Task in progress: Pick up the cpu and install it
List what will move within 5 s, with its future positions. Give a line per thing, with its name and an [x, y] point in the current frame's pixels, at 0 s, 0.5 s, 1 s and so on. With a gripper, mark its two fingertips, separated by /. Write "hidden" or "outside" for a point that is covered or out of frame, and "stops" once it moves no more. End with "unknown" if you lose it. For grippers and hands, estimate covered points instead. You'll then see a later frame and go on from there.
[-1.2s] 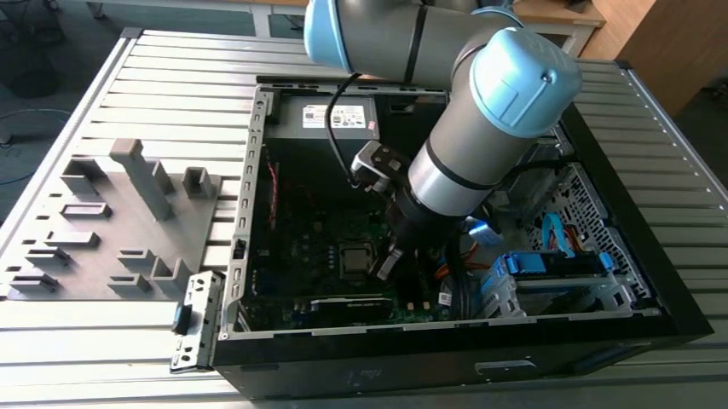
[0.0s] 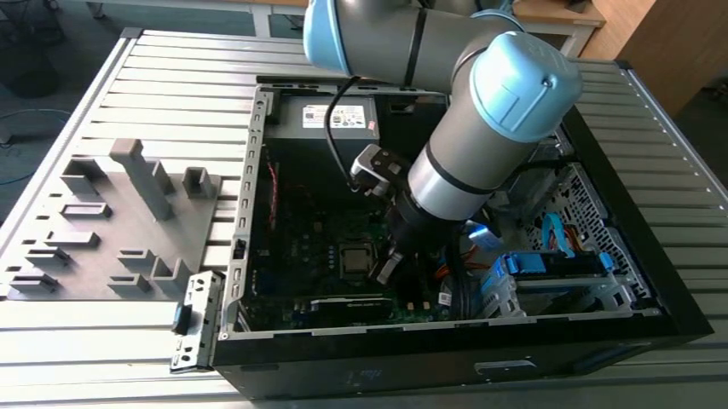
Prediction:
gripper: [376, 280]/[376, 281] [376, 280]/[375, 280] [374, 280]/[374, 280] [372, 280]/[372, 280] [372, 280]/[372, 280] [372, 280]/[372, 280] [372, 278]/[372, 278] [373, 276]/[372, 276] [373, 273]/[373, 274] [374, 269]/[374, 269] [376, 264]/[375, 264]

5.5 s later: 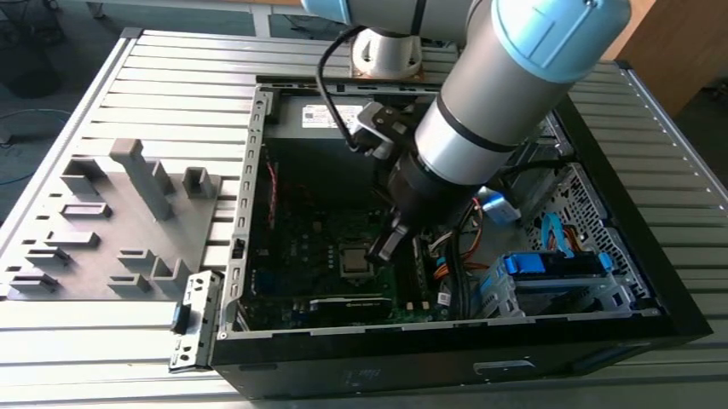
gripper: [377, 259]/[377, 259] [377, 256]/[377, 257] [377, 258]/[377, 258] [376, 261]/[376, 261] [376, 263]/[376, 263] [375, 266]/[375, 266] [375, 269]/[374, 270] [373, 272]/[373, 272] [369, 273]/[369, 274] [366, 276]/[366, 276] [362, 278]/[361, 278]

